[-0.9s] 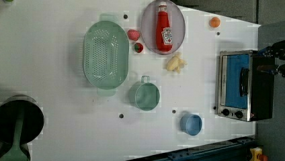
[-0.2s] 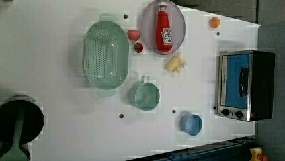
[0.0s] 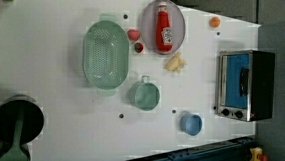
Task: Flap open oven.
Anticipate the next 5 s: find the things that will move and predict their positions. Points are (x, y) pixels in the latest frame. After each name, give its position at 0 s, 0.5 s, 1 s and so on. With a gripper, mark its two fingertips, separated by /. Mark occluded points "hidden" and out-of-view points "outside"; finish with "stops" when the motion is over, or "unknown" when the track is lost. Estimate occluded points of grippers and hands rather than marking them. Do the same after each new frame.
blue oven door with black handle: (237, 81) (237, 81) (237, 81) (237, 81) (237, 81) (237, 81) (237, 81) (236, 81) (230, 81) (224, 81) (215, 80)
robot gripper: outside (261, 101)/(261, 98) (265, 98)/(265, 95) (271, 93)/(271, 91) (259, 91)/(259, 89) (246, 89)/(246, 87) (245, 86)/(245, 84) (243, 84)/(243, 82) (229, 84)/(229, 81) (214, 83)/(214, 81) (202, 84)/(202, 82)

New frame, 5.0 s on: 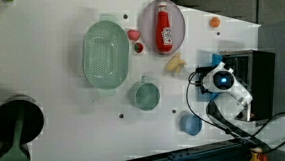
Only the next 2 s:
robot gripper: (203, 85)/(203, 82) (198, 76)/(198, 74) (206, 65)/(206, 63) (242, 65)/(242, 62) (267, 74)/(267, 71)

